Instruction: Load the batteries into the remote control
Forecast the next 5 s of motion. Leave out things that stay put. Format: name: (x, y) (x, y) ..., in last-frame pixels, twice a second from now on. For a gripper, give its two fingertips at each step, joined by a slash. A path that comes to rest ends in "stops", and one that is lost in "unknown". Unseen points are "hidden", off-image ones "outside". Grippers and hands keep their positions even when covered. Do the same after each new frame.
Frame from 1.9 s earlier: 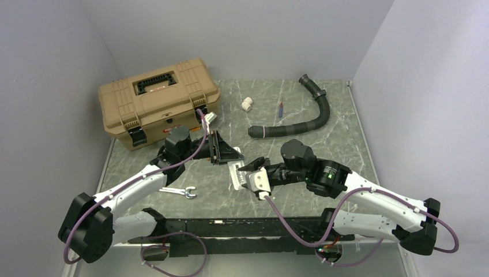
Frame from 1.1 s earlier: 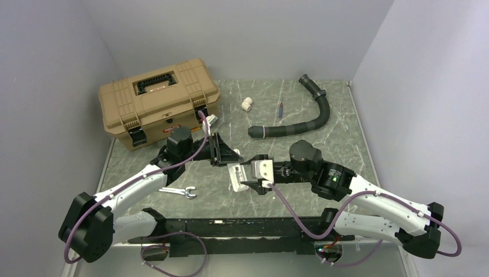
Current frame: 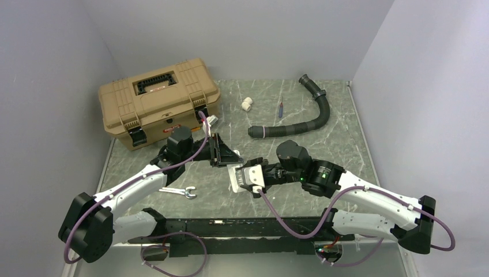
white remote control: (238, 171) (238, 171) (238, 171) (238, 171) (238, 170) (238, 171) (238, 171) (232, 169) (224, 167) (220, 169) (218, 170)
small white battery cover: (239, 177) (239, 177) (239, 177) (239, 176) (240, 175) hidden (256, 204) (260, 216) (261, 219) (261, 219) hidden
robot's left gripper: (242, 161)/(243, 160) (242, 161)/(243, 160) (242, 161)/(243, 160) (242, 160)/(243, 159) (242, 159)/(243, 158) (242, 160)/(243, 159) (243, 160)/(244, 159) (238, 161)/(239, 160) (226, 158)/(228, 157) (222, 158)/(224, 157) (221, 159)/(222, 158)
robot's right gripper: (240, 186)/(237, 170) (240, 186)/(236, 170) (239, 185)/(236, 167) (240, 183)/(237, 165) (240, 182)/(238, 164) (239, 176)/(238, 157) (239, 173)/(240, 154) (249, 155)/(259, 143) (254, 182)/(263, 175) (250, 217)/(252, 204) (259, 217)/(257, 205)

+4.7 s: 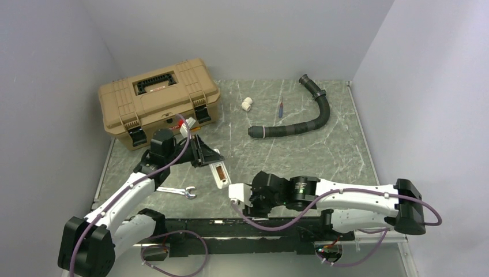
small white battery cover: (261, 219) hidden hidden hidden hidden hidden hidden hidden (247, 192) (243, 184) (239, 182)
robot's left gripper: (221, 159)/(223, 157) (220, 161)/(222, 159) (219, 161)/(221, 160) (219, 160)/(221, 159) (219, 159)/(221, 158) (219, 159)/(220, 158) (218, 159)/(220, 158) (218, 159)/(220, 158) (215, 159)/(217, 158) (210, 159)/(212, 158) (210, 158)/(212, 157)
robot's right gripper: (249, 213)/(249, 199) (259, 217)/(257, 208) (257, 221)/(255, 212) (257, 224)/(254, 215) (257, 222)/(256, 217) (256, 221)/(256, 219) (255, 219)/(255, 218) (251, 214)/(251, 214) (243, 194)/(243, 194) (236, 172)/(236, 172) (236, 174)/(236, 174)

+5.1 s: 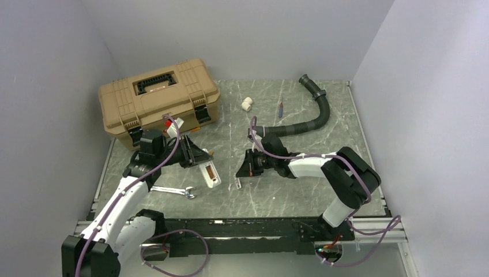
robot's right gripper: (236, 175)/(236, 175) (239, 177)/(243, 176) (246, 175)/(254, 173) (228, 177)/(242, 171) (236, 182)/(248, 177) (237, 182)/(243, 179) (236, 183)/(240, 180) (236, 195)/(239, 186) (236, 190)/(240, 179) (240, 197)/(240, 197) (242, 200)/(242, 200)

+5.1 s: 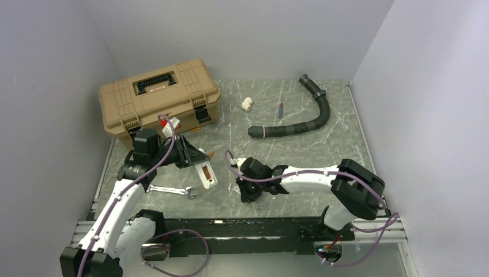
white remote control: (205, 169) (206, 170) (206, 169) (206, 169) (206, 168) (206, 168) (205, 168) (200, 165) (196, 163) (194, 166) (193, 167)
small white battery cover: (240, 191) (241, 188) (240, 186) (238, 183) (237, 181) (234, 180) stops
robot's left gripper: (206, 158)/(208, 157) (206, 159)/(209, 158) (207, 158)/(209, 157) (207, 158)/(209, 157) (207, 158)/(209, 157) (207, 158)/(209, 157) (206, 158)/(208, 157) (200, 150)/(203, 150) (196, 152)/(199, 152) (195, 154)/(198, 154) (193, 155)/(196, 154)
robot's right gripper: (242, 200)/(242, 199) (244, 193)/(244, 193) (249, 188)/(249, 188) (247, 182)/(247, 182) (243, 176)/(243, 176) (236, 174)/(236, 174) (233, 171)/(233, 171) (220, 160)/(227, 158) (210, 153)/(220, 154) (208, 154)/(216, 155) (209, 155)/(214, 155)

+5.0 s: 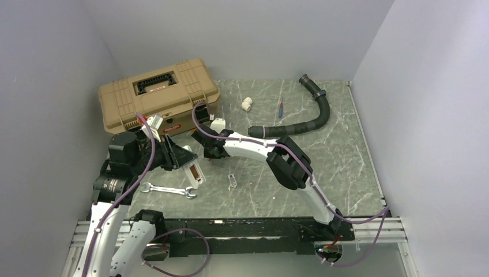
white remote control: (193, 167) (193, 166) (194, 166) (194, 165) (195, 164) (195, 163) (195, 163) (195, 161) (196, 157) (199, 150) (200, 147)
orange battery: (210, 156) hidden hidden hidden hidden hidden hidden (264, 138) (279, 123) (282, 118) (273, 123)
robot's left gripper: (193, 155)/(196, 154) (193, 154)/(196, 154) (193, 154)/(196, 154) (194, 153)/(197, 153) (195, 151)/(198, 151) (195, 151)/(198, 151) (195, 151)/(198, 151) (195, 149)/(198, 149) (196, 146)/(199, 145) (198, 136)/(200, 136) (200, 133)/(201, 133)
robot's right gripper: (210, 155)/(213, 155) (217, 159)/(219, 159) (247, 161)/(248, 161) (256, 168)/(259, 167) (256, 171)/(261, 170) (255, 172)/(260, 172) (258, 172)/(258, 172) (262, 161)/(263, 161) (274, 127)/(274, 127) (275, 123)/(275, 123) (270, 126)/(270, 126)

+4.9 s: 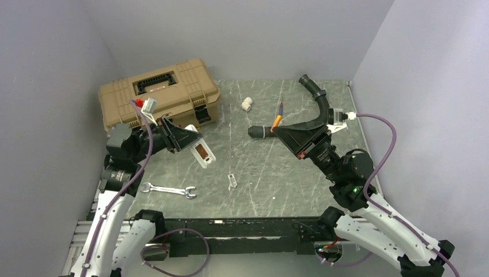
white remote control: (199, 147) (205, 150) (202, 151) (199, 153) (216, 157) (233, 160) stops
orange battery: (276, 122) (253, 130) (266, 130) (279, 129) (264, 136) (249, 145) (240, 160) (238, 163) stops
robot's left gripper: (199, 133)/(201, 133) (205, 136)/(205, 138) (202, 140)/(201, 144) (202, 139)/(201, 144) (220, 146)/(220, 147) (231, 148)/(232, 148) stops
robot's right gripper: (271, 126)/(271, 126) (254, 135)/(254, 135) (268, 140)/(268, 140) (280, 135)/(280, 135) (271, 135)/(271, 135) (251, 152)/(252, 151) (243, 164)/(243, 164) stops

